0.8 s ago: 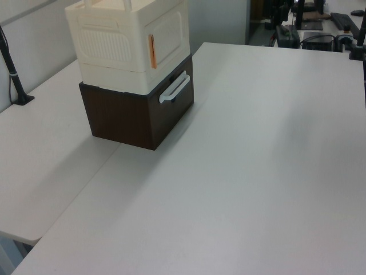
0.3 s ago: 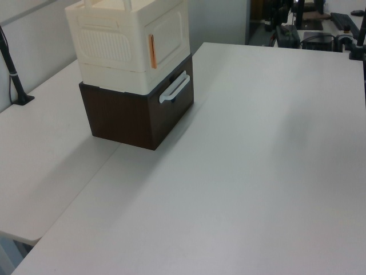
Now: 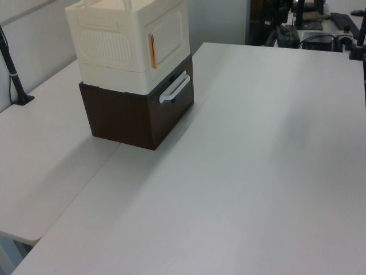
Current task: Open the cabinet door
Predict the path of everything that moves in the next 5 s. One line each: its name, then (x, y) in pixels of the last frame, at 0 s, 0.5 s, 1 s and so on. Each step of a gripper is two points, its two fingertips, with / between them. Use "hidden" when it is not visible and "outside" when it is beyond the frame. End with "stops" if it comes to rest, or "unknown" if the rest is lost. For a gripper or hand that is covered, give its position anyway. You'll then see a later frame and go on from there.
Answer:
gripper: (284, 24)/(270, 32) (283, 24)/(270, 33) (282, 26)/(270, 34) (273, 28)/(262, 37) (248, 41)/(239, 50) (224, 41)/(216, 51) (197, 32)/(188, 41) (177, 33)/(164, 42) (162, 39)/(150, 50) (154, 43)/(147, 50) (153, 45)/(147, 49)

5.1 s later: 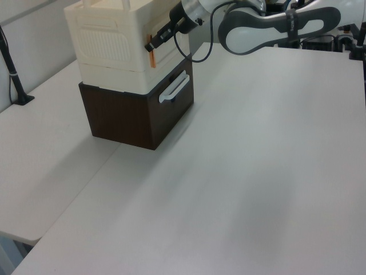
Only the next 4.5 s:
cream cabinet door with orange handle: (165, 36) (165, 36) (166, 37) (174, 37) (190, 36) (211, 32) (219, 28) (224, 25) stops
gripper: (153, 44)/(148, 49) (153, 46)/(150, 50) (155, 47)/(151, 50) (167, 47)/(164, 50) (202, 45)/(200, 48) (258, 31)/(254, 40) (292, 17)/(284, 26) (290, 19)/(281, 28) (289, 19)/(278, 28) unknown

